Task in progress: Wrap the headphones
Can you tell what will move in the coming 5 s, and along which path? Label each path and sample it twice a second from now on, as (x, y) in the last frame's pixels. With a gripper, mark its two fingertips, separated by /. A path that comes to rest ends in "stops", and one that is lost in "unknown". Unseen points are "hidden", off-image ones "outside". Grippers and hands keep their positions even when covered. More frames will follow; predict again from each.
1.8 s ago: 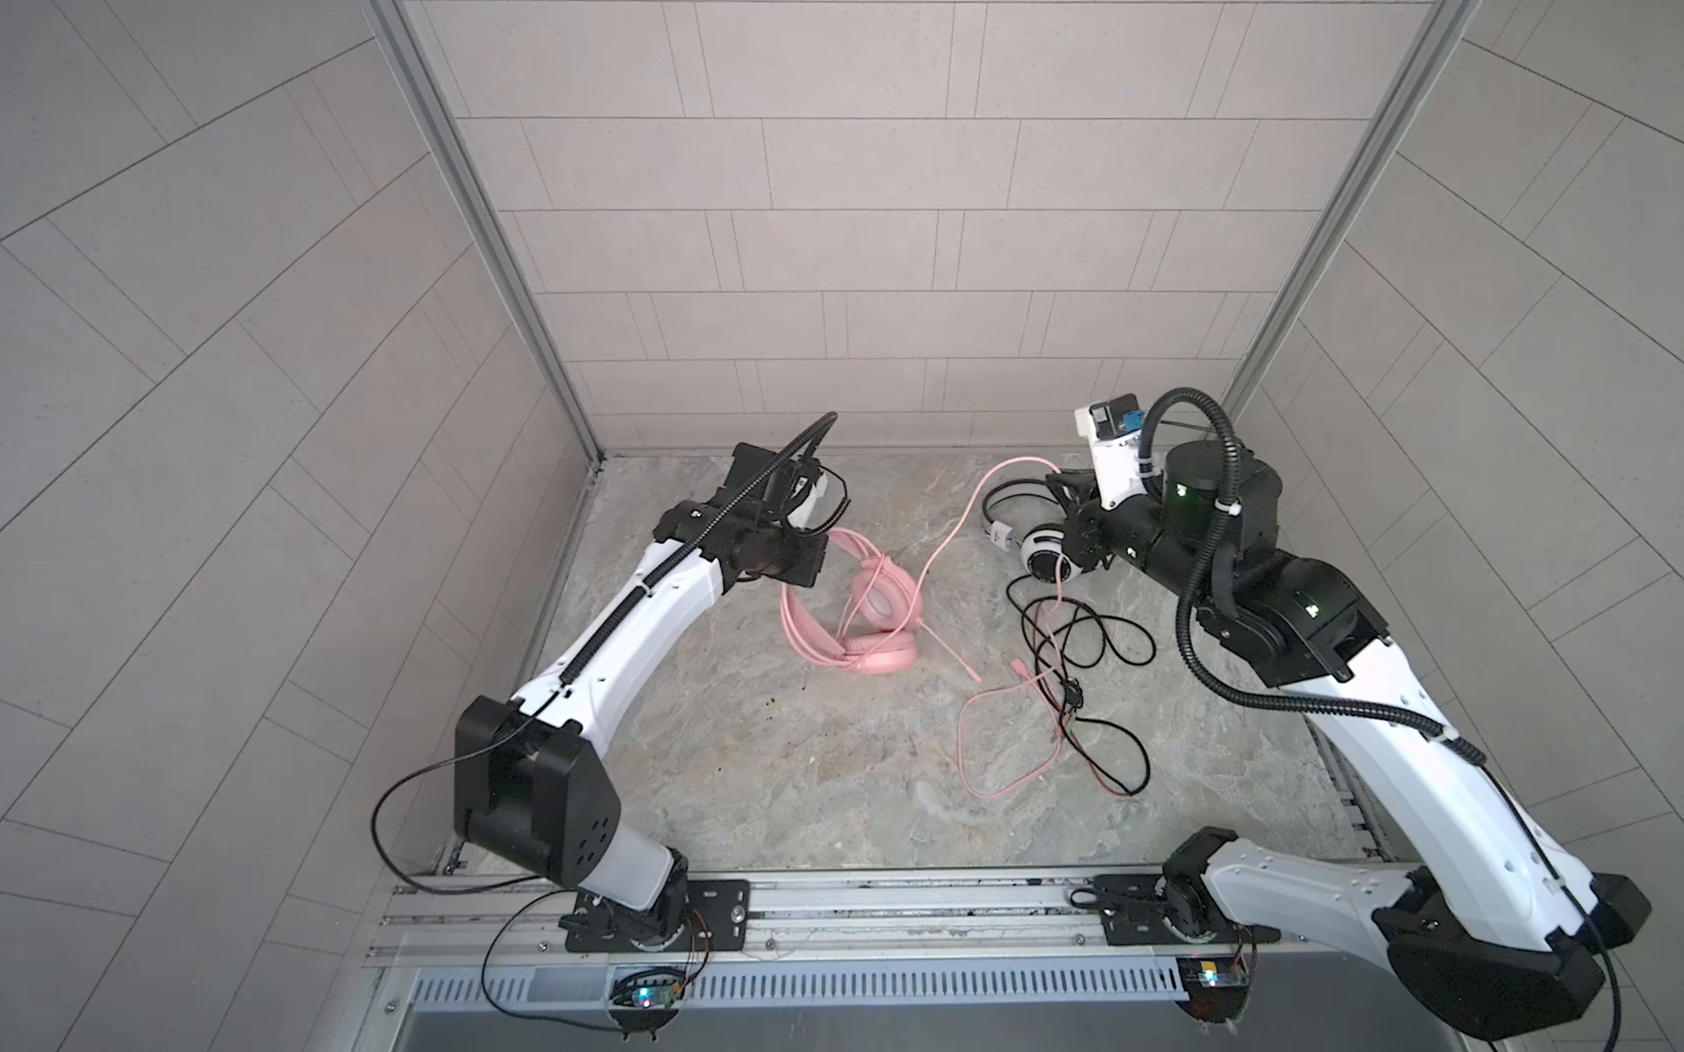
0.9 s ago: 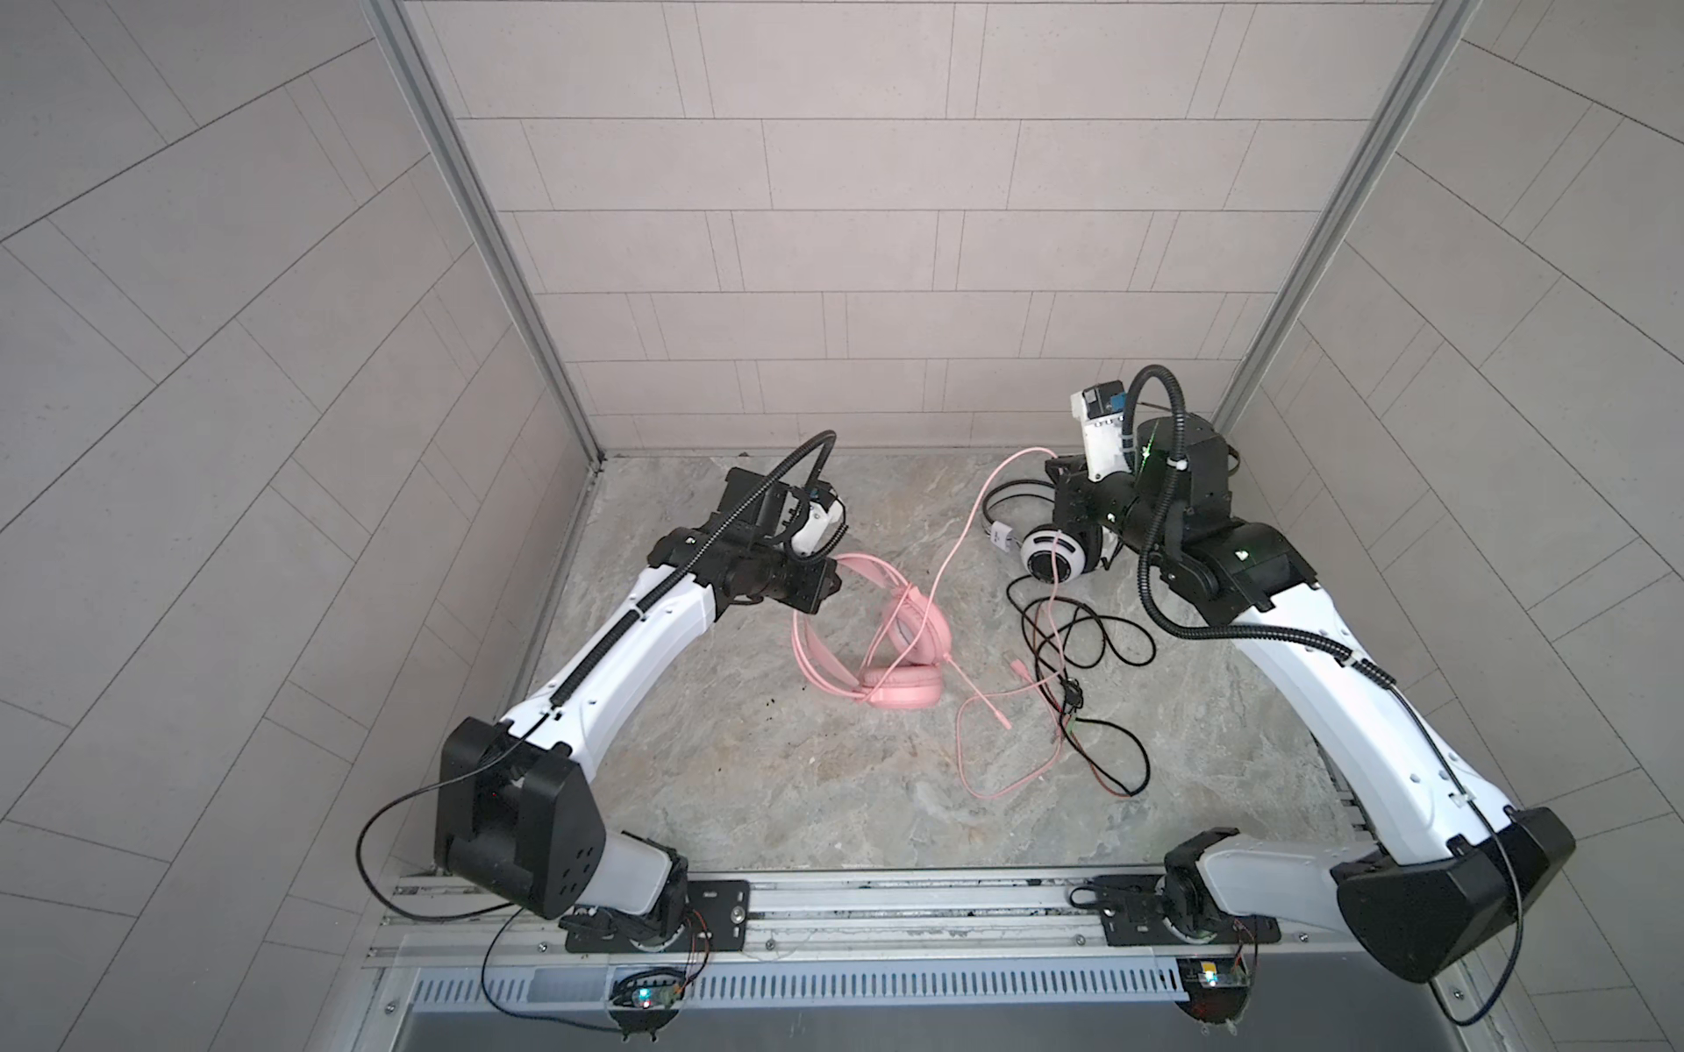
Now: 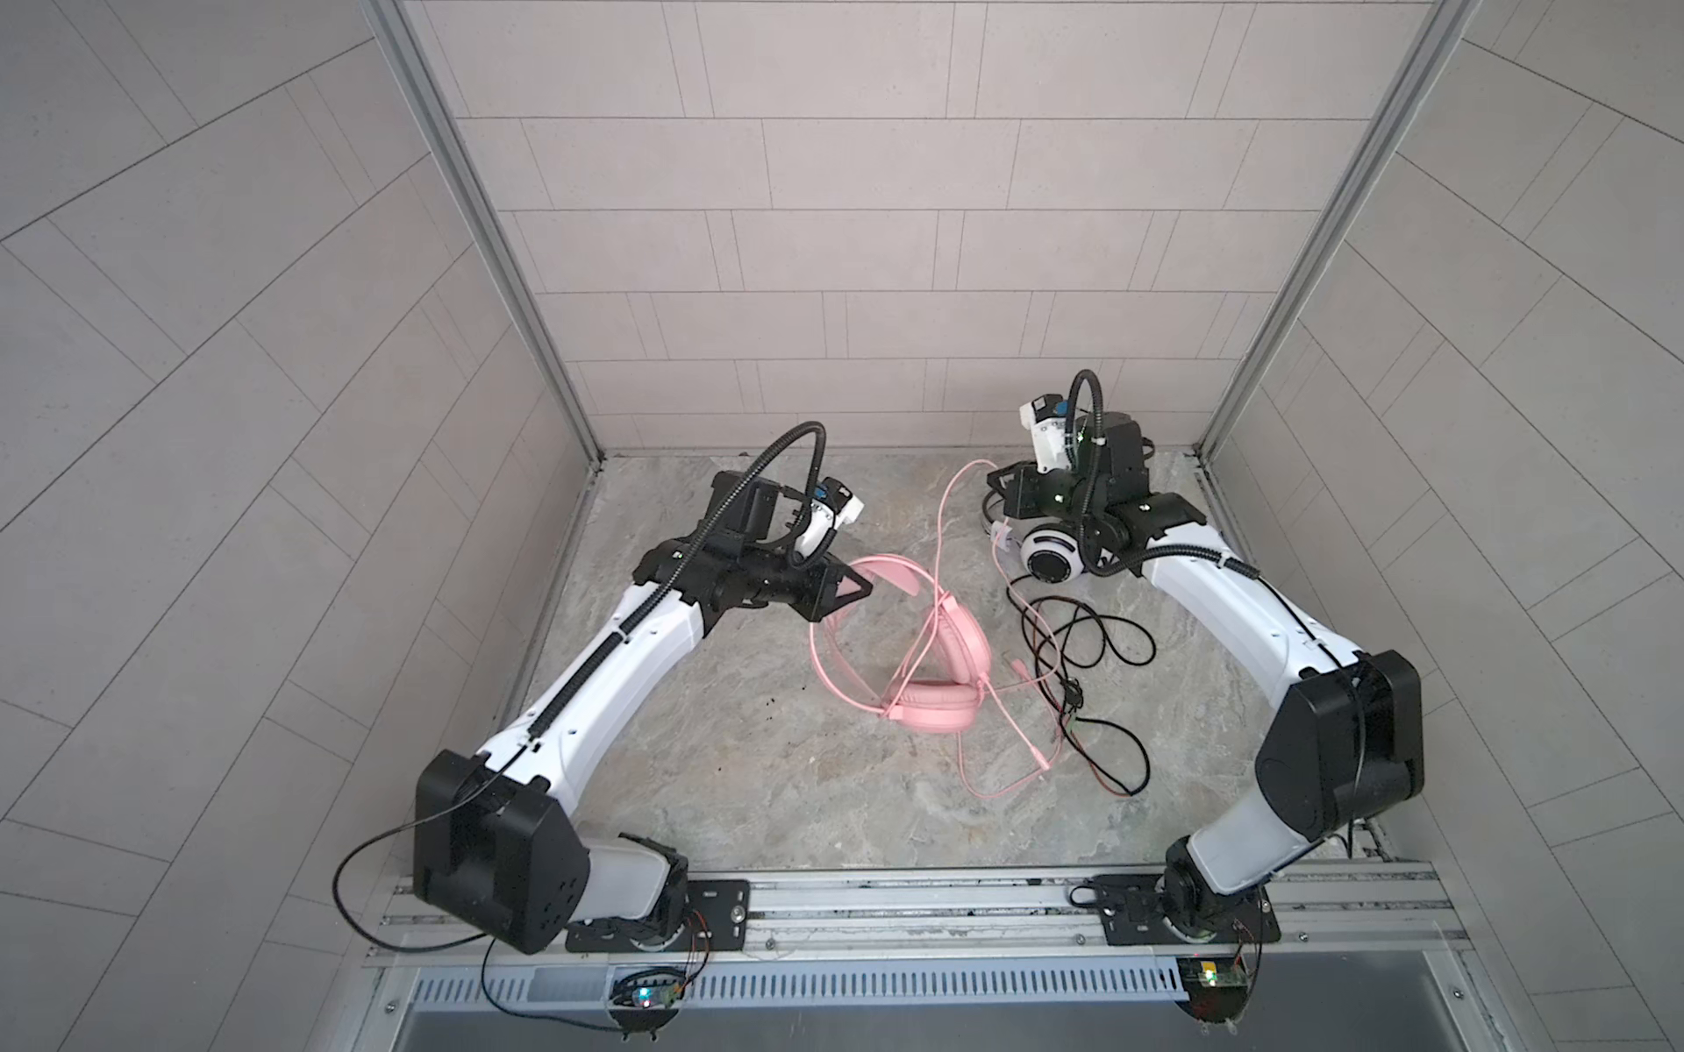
pink headphones with cable: (910, 652) (924, 608) (916, 576) (898, 564) (878, 546) (860, 525) (823, 523) (775, 530) (760, 544) (761, 555) (792, 571)
left gripper: (871, 584)/(863, 592) (871, 552)/(866, 560) (860, 529)/(858, 537) (841, 519)/(838, 527) (815, 507)/(814, 515) (793, 492)/(795, 500) (759, 496)/(761, 504) (718, 511)/(719, 519) (705, 529)/(705, 537) (708, 537)/(704, 546) (747, 544)/(741, 554)
right gripper: (987, 473)/(992, 481) (968, 526)/(974, 534) (929, 558)/(931, 565) (882, 563)/(884, 571) (846, 578)/(849, 586) (810, 601)/(813, 608) (806, 634)/(809, 640) (819, 669)/(822, 676) (820, 673)/(823, 681) (833, 673)/(838, 681) (856, 653)/(861, 661)

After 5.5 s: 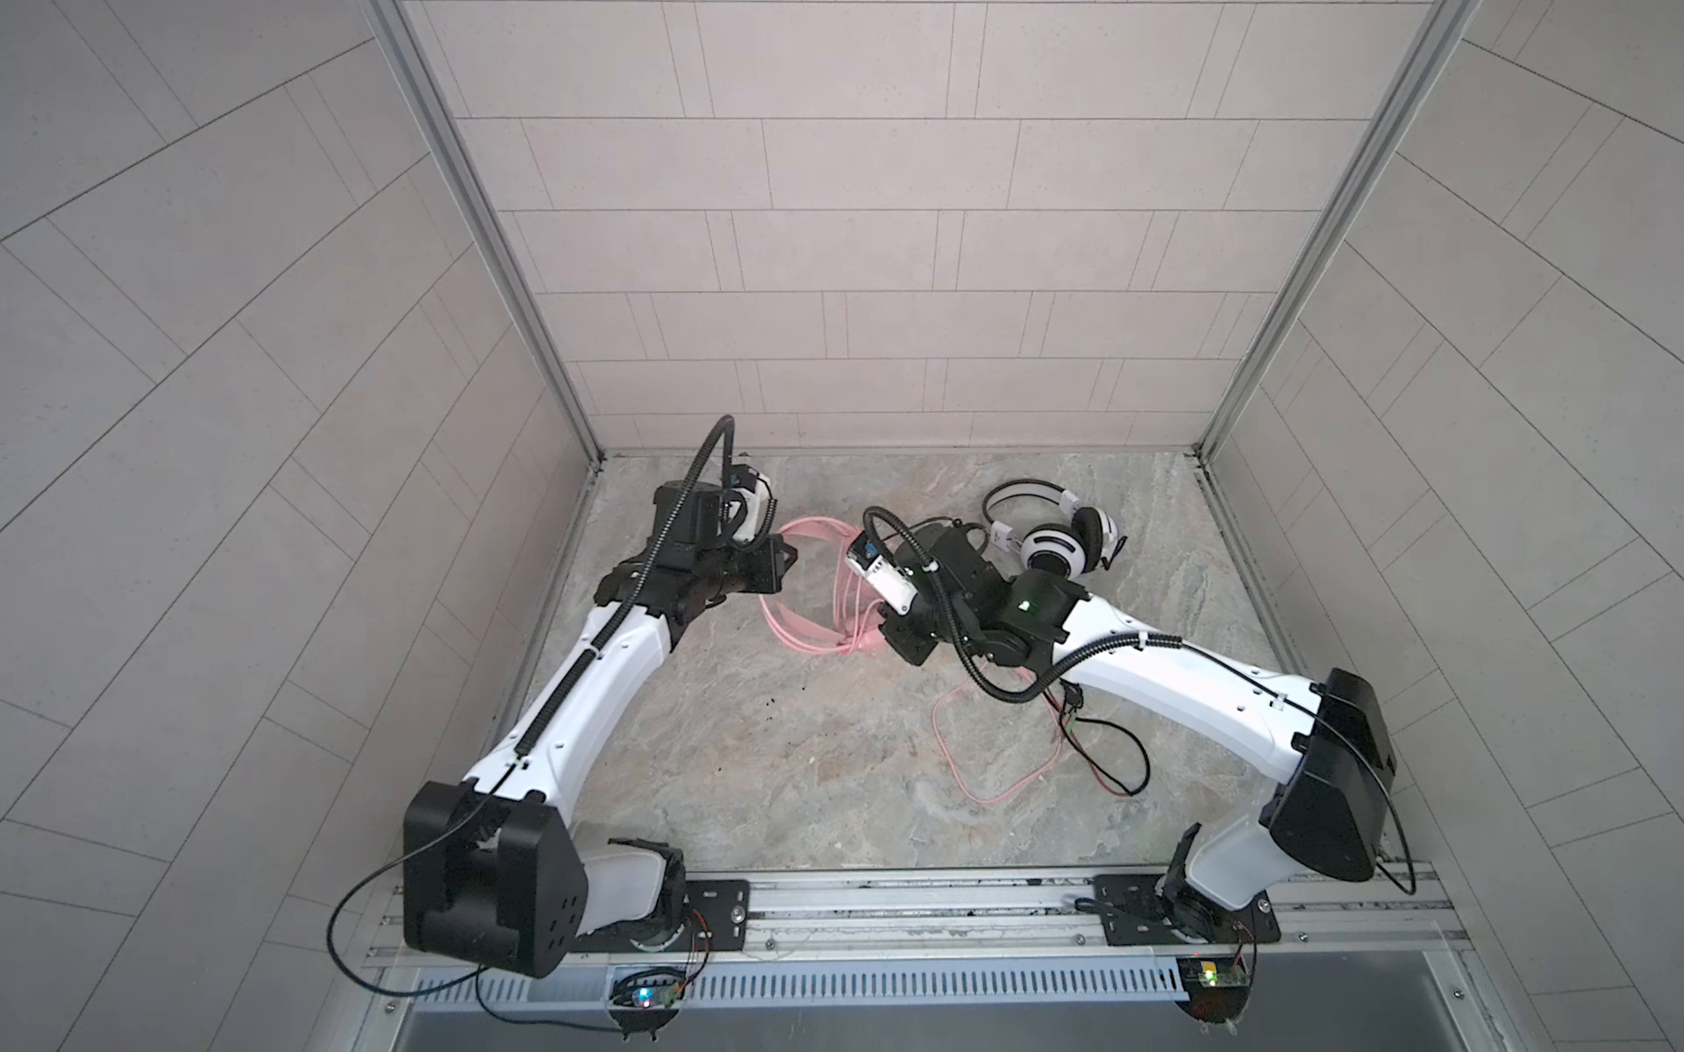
pink headphones with cable: (832, 586) (867, 599) (883, 610) (902, 632) (919, 639) (915, 615) (903, 583) (892, 551) (889, 523) (889, 511) (889, 507)
left gripper: (797, 550)/(792, 560) (829, 556)/(821, 567) (842, 561)/(834, 572) (862, 576)/(854, 585) (880, 581)/(872, 589) (871, 563)/(865, 571) (854, 537)/(850, 545) (838, 511)/(836, 519) (833, 485)/(831, 493) (832, 474)/(829, 482) (832, 471)/(829, 479)
right gripper: (879, 621)/(884, 629) (907, 599)/(912, 607) (932, 547)/(938, 555) (955, 491)/(966, 501) (1001, 505)/(1012, 517) (986, 561)/(997, 573) (945, 622)/(958, 634) (908, 678)/(921, 689) (889, 686)/(905, 700) (867, 672)/(885, 693) (843, 653)/(863, 676)

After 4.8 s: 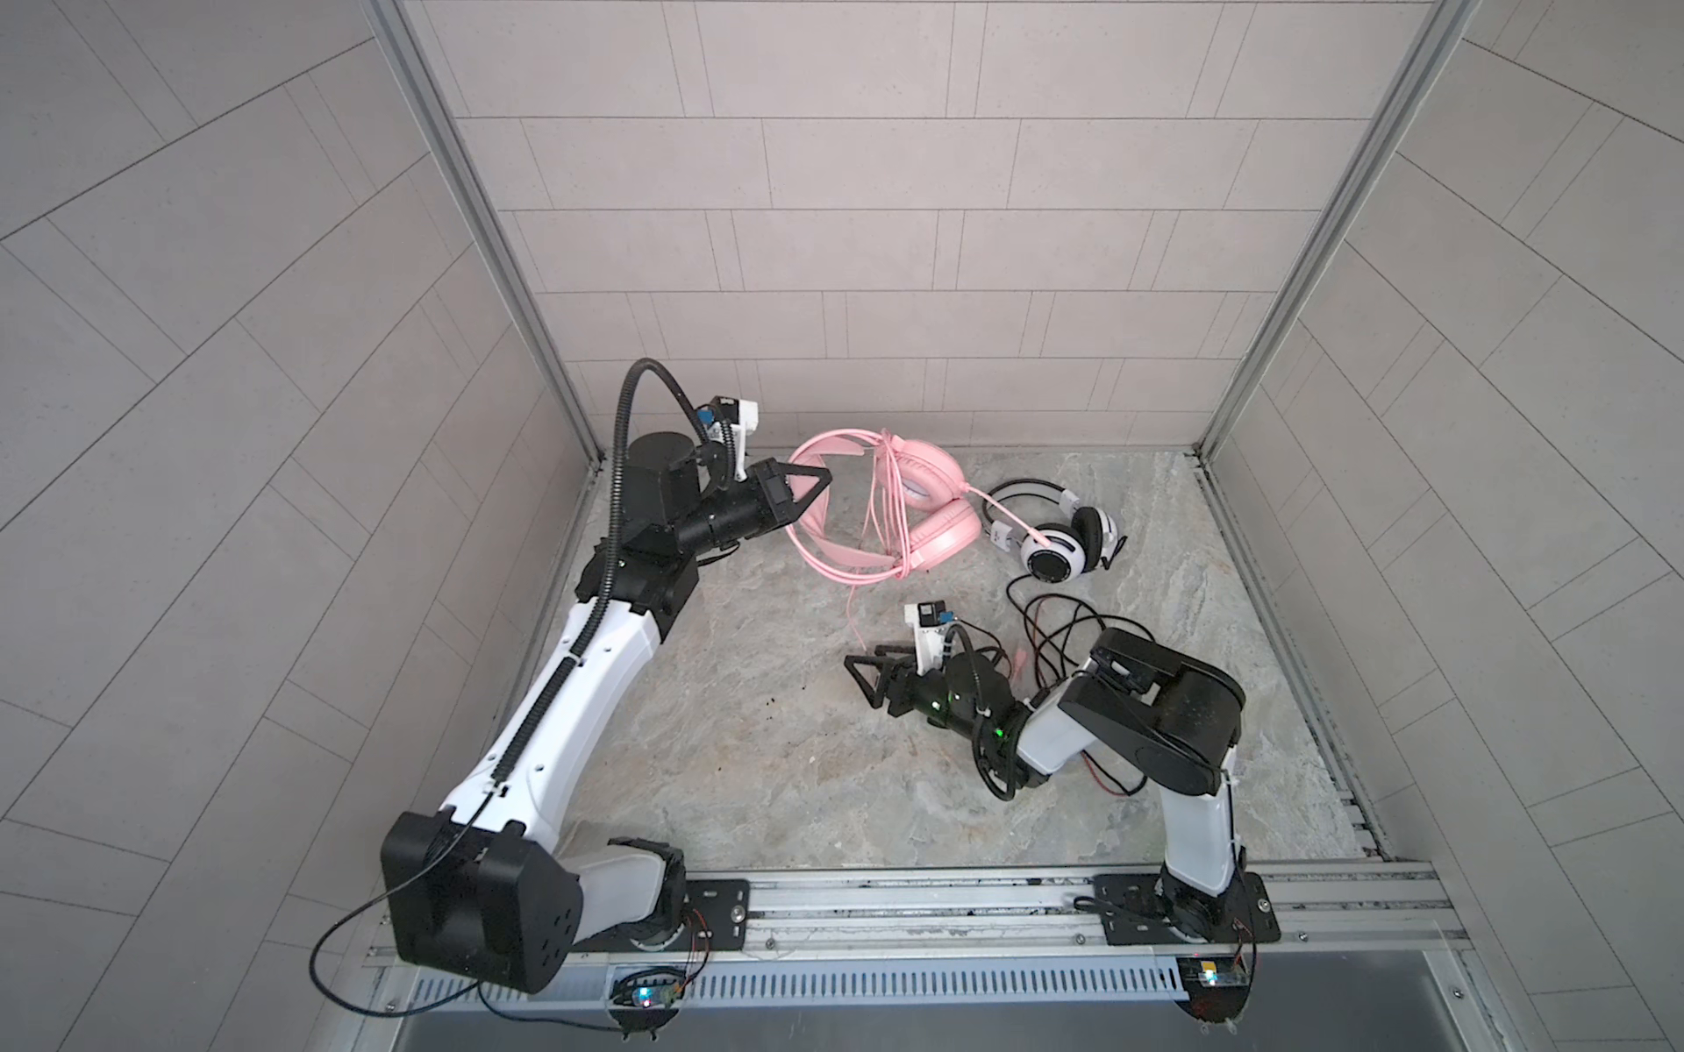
pink headphones with cable: (889, 508) (889, 505) (884, 489) (872, 463) (848, 479) (816, 547) (826, 578) (842, 606) (880, 634) (907, 648) (914, 629)
left gripper: (832, 471)/(829, 479) (832, 471)/(829, 479) (827, 456)/(825, 464) (815, 433)/(815, 441) (794, 452)/(793, 460) (766, 518)/(760, 529) (775, 544)/(768, 555) (791, 568)/(783, 578) (838, 586)/(830, 594) (874, 600)/(866, 608) (884, 594)/(877, 602)
right gripper: (845, 657)/(866, 681) (842, 649)/(858, 667) (858, 669)/(864, 677) (876, 695)/(882, 703) (913, 696)/(918, 704) (934, 676)/(939, 684) (947, 641)/(953, 649) (955, 604)/(960, 611) (942, 576)/(947, 584) (943, 569)/(948, 576) (954, 553)/(959, 561)

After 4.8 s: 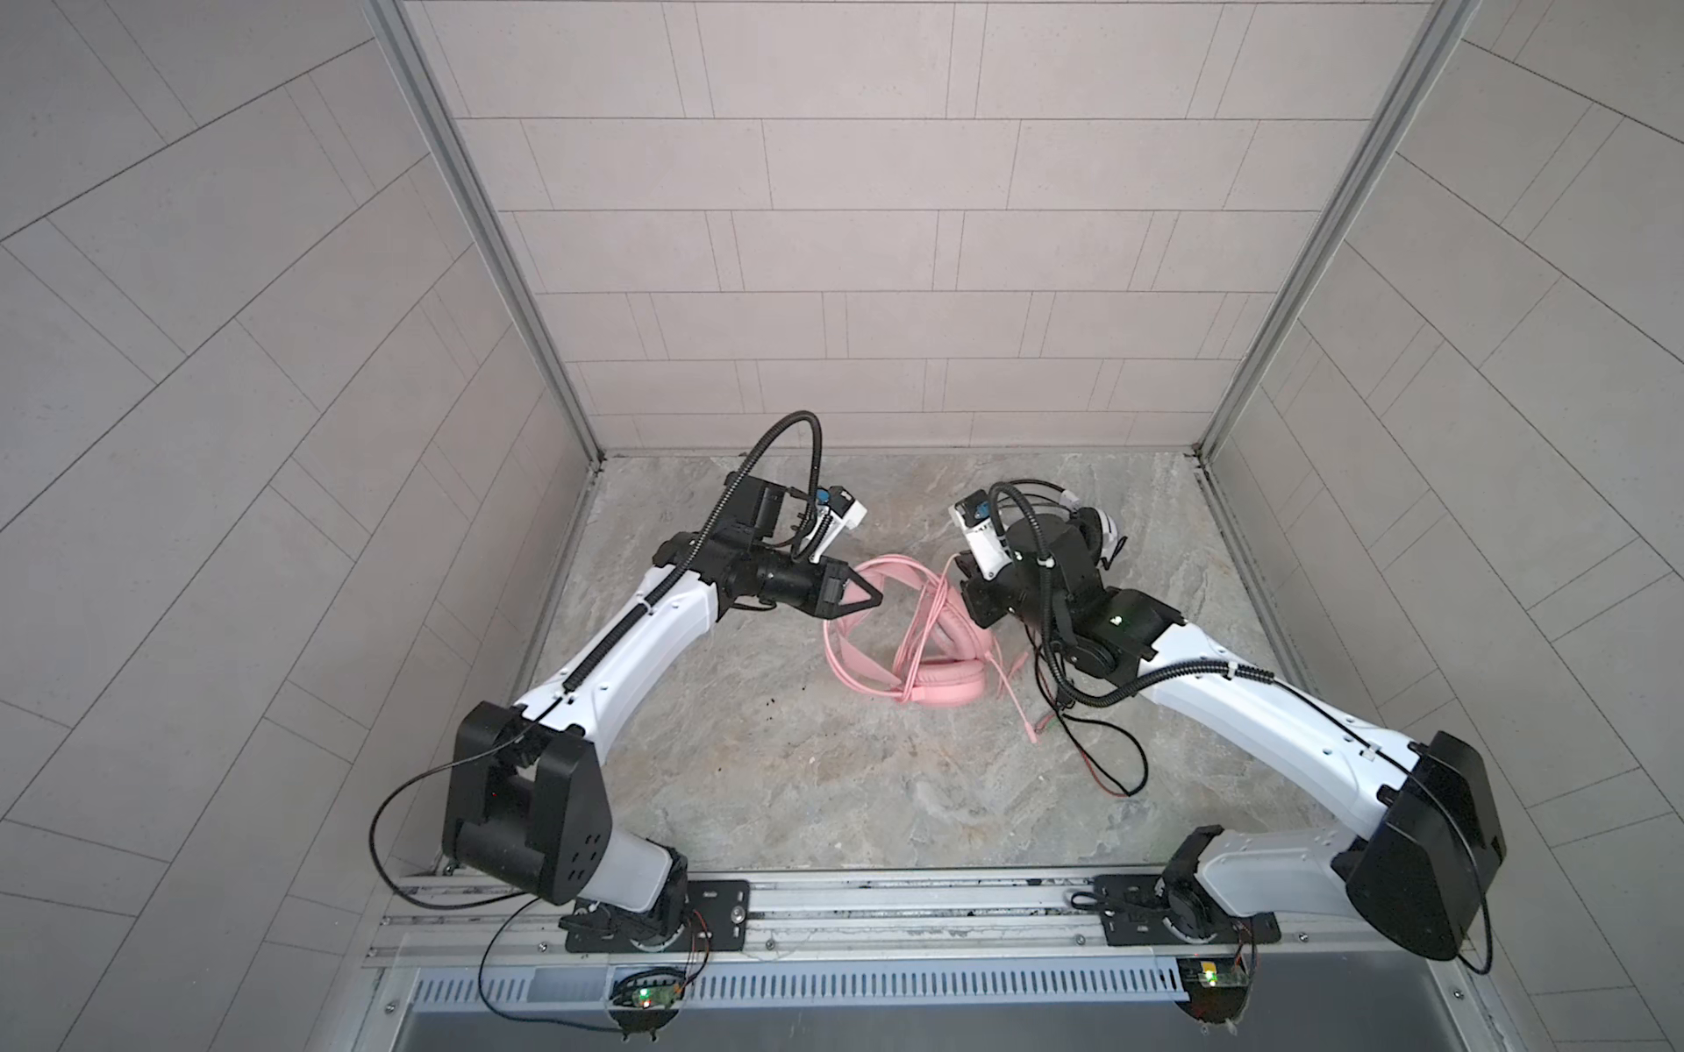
pink headphones with cable: (913, 634) (916, 621) (930, 640) (931, 611) (930, 588) (925, 579) (921, 571) (917, 563) (912, 548) (893, 501) (871, 473)
left gripper: (881, 597)/(874, 605) (887, 589)/(881, 597) (899, 592)/(894, 599) (897, 565)/(891, 572) (892, 544)/(887, 552) (886, 536)/(882, 544) (880, 528)/(877, 536) (876, 521)/(874, 529) (870, 509)/(868, 517) (841, 477)/(842, 485) (817, 457)/(819, 465)
right gripper: (955, 558)/(960, 565) (952, 547)/(958, 555) (962, 552)/(968, 560) (986, 571)/(989, 579) (992, 583)/(994, 591) (970, 580)/(973, 588) (949, 578)/(952, 585) (941, 581)/(944, 589) (944, 594)/(947, 602) (917, 604)/(921, 612) (880, 612)/(886, 620)

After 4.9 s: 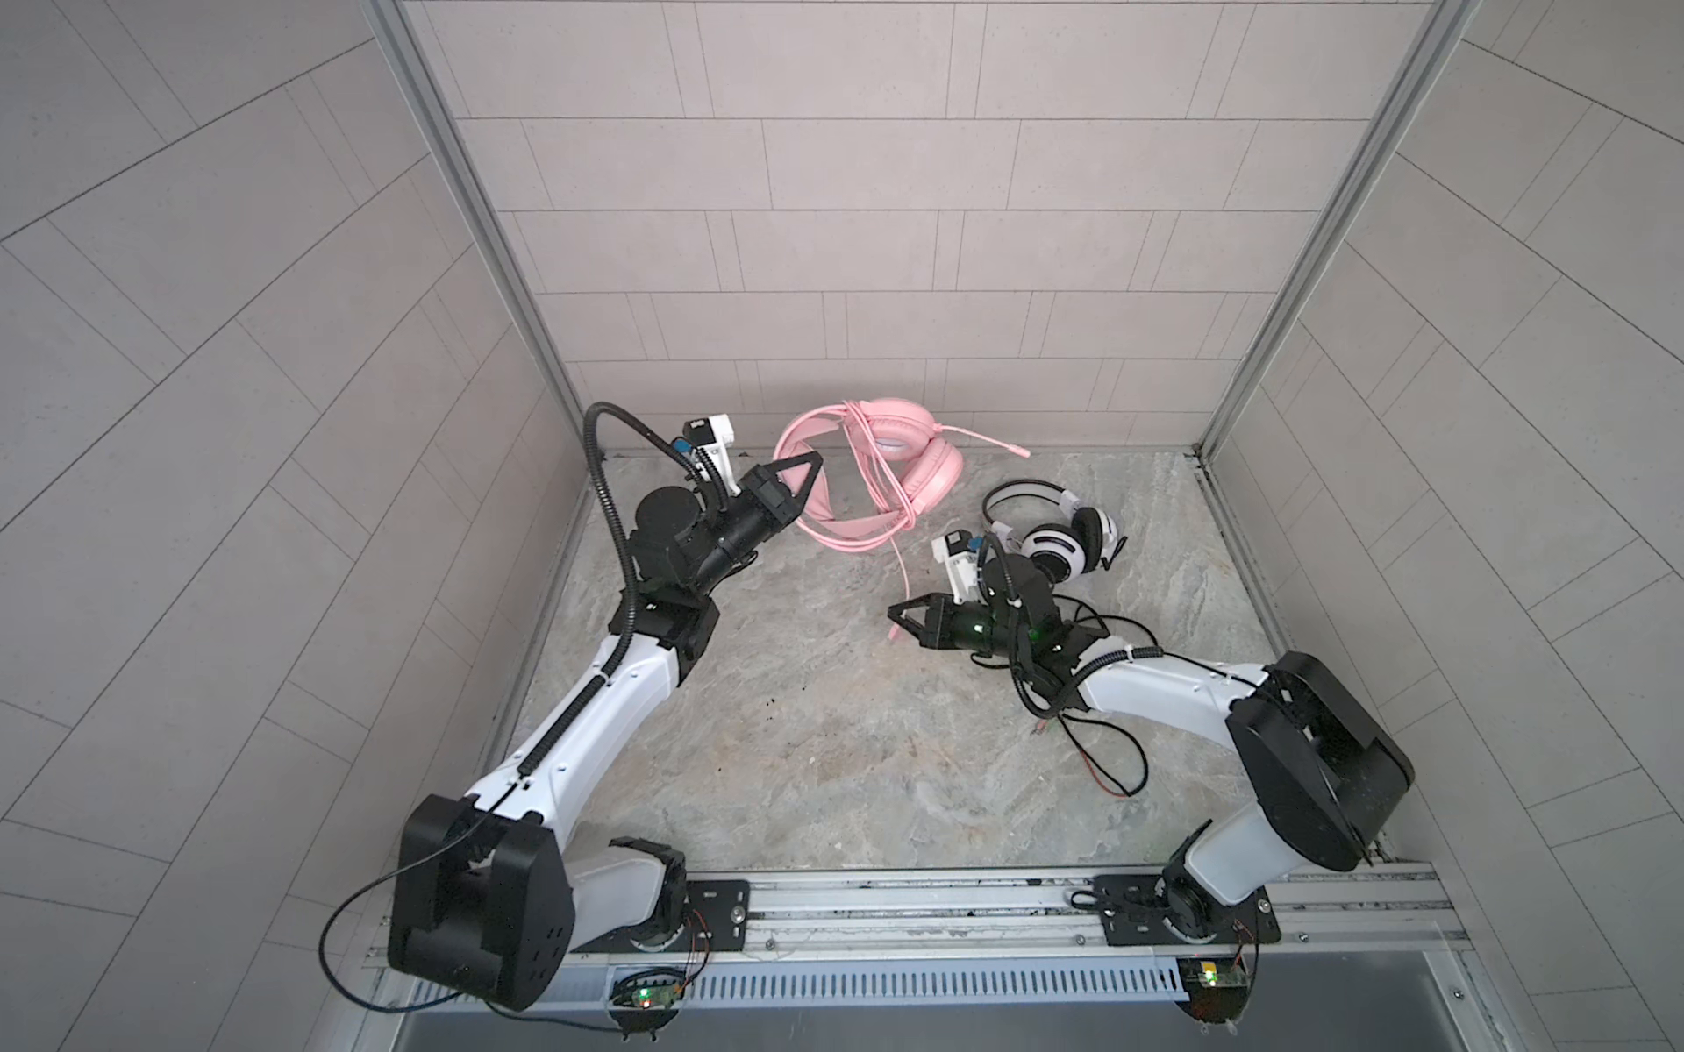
pink headphones with cable: (874, 471) (860, 484) (829, 489) (816, 508) (826, 565) (870, 580) (914, 594) (931, 612) (925, 630) (904, 635) (899, 632)
left gripper: (818, 455)/(821, 463) (811, 466)/(813, 473) (779, 471)/(779, 479) (758, 492)/(758, 500) (771, 542)/(768, 552) (821, 558)/(818, 568) (872, 575)/(867, 583) (896, 592)/(891, 600) (901, 610)/(896, 618) stops
right gripper: (887, 608)/(892, 615) (855, 631)/(860, 639) (900, 639)/(905, 647) (934, 626)/(939, 634) (937, 615)/(942, 623) (960, 603)/(965, 611) (983, 591)/(988, 599) (974, 593)/(979, 601) (943, 606)/(948, 614) (920, 618)/(925, 627) (912, 617)/(920, 629)

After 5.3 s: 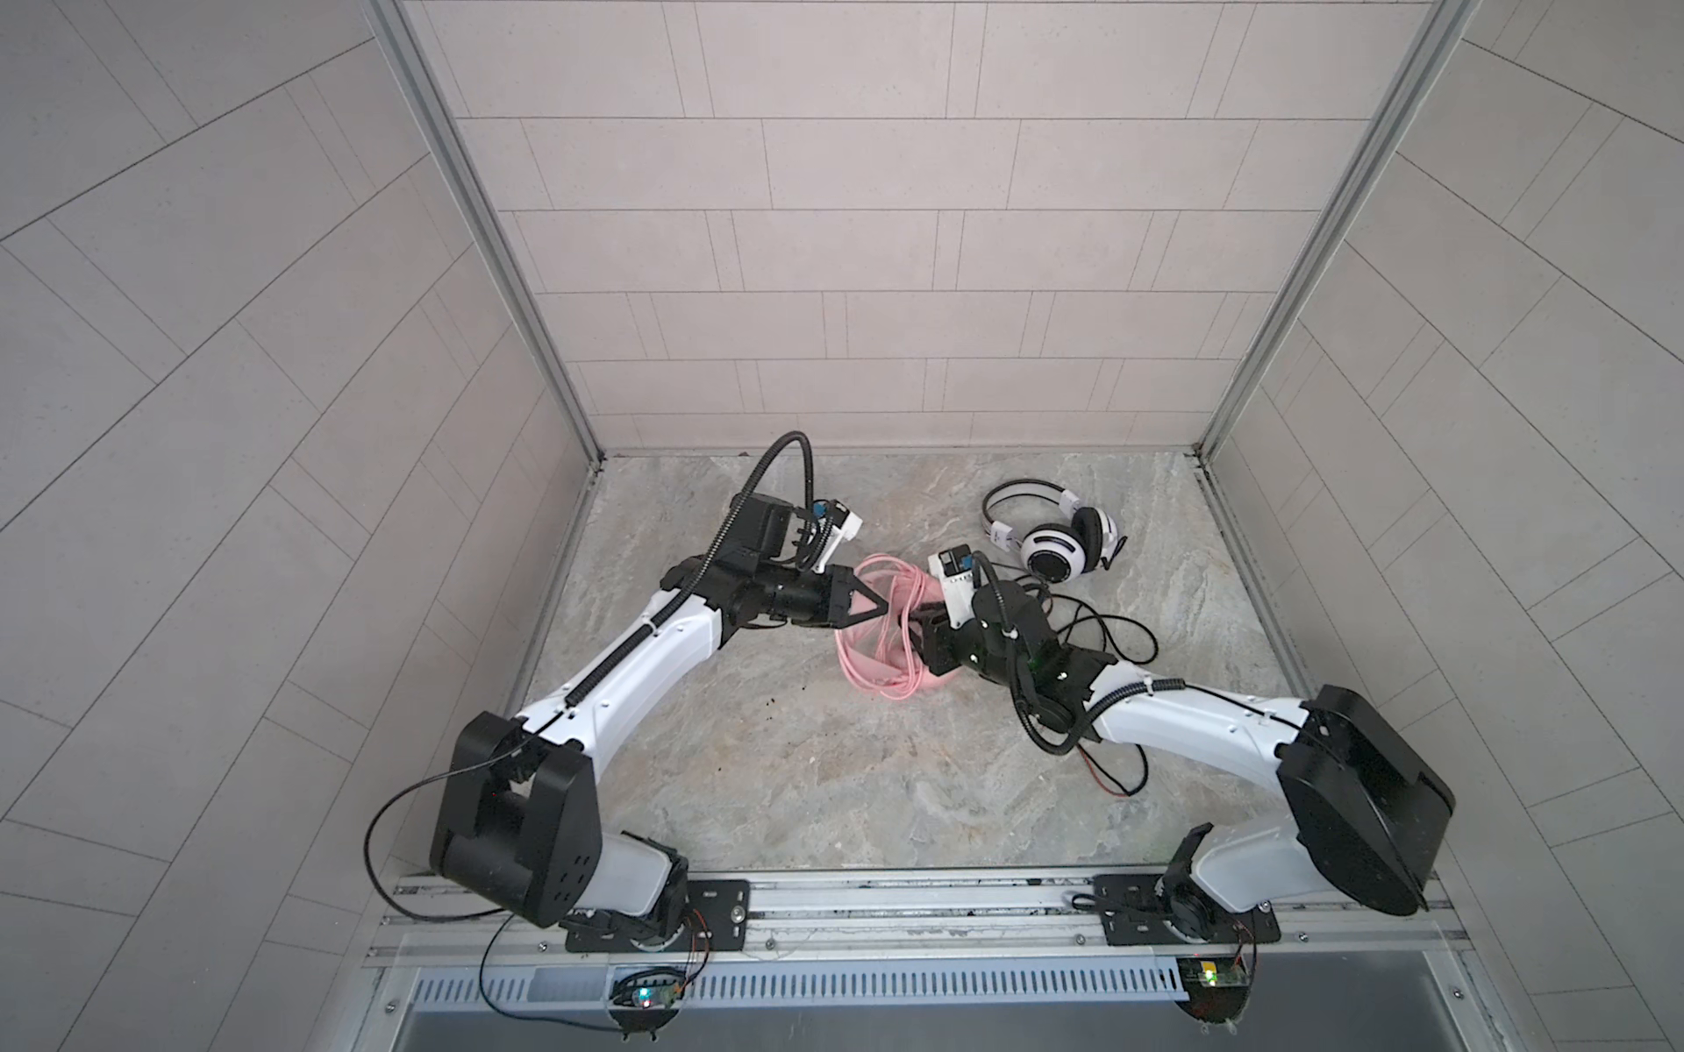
pink headphones with cable: (897, 626) (867, 589) (825, 558) (780, 536) (734, 517) (688, 498) stops
left gripper: (887, 605)/(881, 613) (845, 565)/(840, 573) (795, 538)/(792, 546) (751, 527)/(748, 536) (710, 522)/(706, 531) (669, 517)/(664, 527) (661, 525)/(666, 540) (662, 534)/(681, 555) (663, 544)/(696, 570) (669, 544)/(708, 569) (671, 542)/(712, 566)
right gripper: (908, 613)/(918, 626) (923, 608)/(938, 622) (942, 617)/(960, 627) (966, 625)/(985, 633) (991, 632)/(1011, 639) (1016, 638)/(1037, 646) (1036, 615)/(1057, 623) (1057, 582)/(1078, 590) (1077, 549)/(1098, 557) (1079, 510)/(1098, 520) (1073, 511)/(1093, 520)

